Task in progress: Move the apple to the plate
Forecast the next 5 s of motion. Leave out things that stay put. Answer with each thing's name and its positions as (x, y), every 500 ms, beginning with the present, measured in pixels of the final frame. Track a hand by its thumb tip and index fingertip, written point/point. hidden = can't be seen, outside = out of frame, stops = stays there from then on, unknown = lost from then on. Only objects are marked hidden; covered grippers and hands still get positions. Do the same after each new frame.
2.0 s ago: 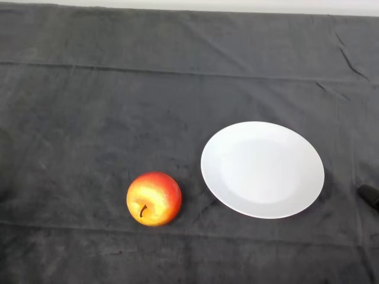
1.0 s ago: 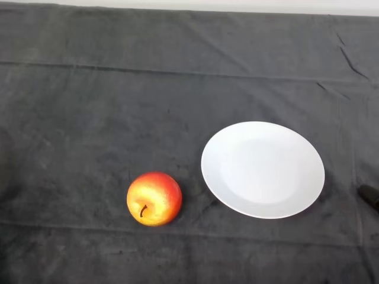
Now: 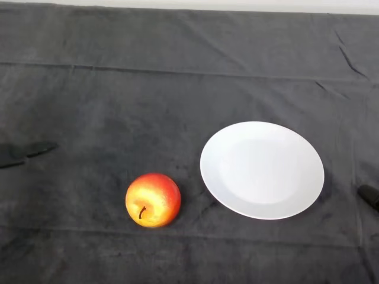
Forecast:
red and yellow apple: (153, 200) (154, 200) (154, 200) (154, 200) (154, 200) (154, 200) (158, 193) (156, 170) (188, 138) (220, 156) (248, 162)
left robot hand: (57, 145)/(0, 41) (100, 180)/(16, 52) (130, 210)/(81, 75) (139, 246)/(123, 111) (143, 260)/(140, 125) (154, 253)/(155, 134) (164, 224)/(177, 164) (163, 202)/(172, 140) (196, 171)/(205, 106) (226, 187)/(238, 125) (249, 193)/(271, 134)

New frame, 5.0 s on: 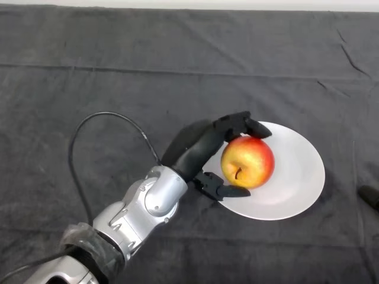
red and yellow apple: (248, 162) (251, 172) (256, 170) (256, 176) (262, 172) stops
left robot hand: (249, 193)/(271, 134) (252, 202)/(275, 146) (248, 210)/(263, 101) (230, 197)/(246, 66) (176, 192)/(166, 52) (118, 173)/(47, 34) (70, 149)/(0, 30) (32, 151)/(0, 47) (19, 149)/(0, 47) (15, 146)/(0, 45) (15, 141)/(0, 41)

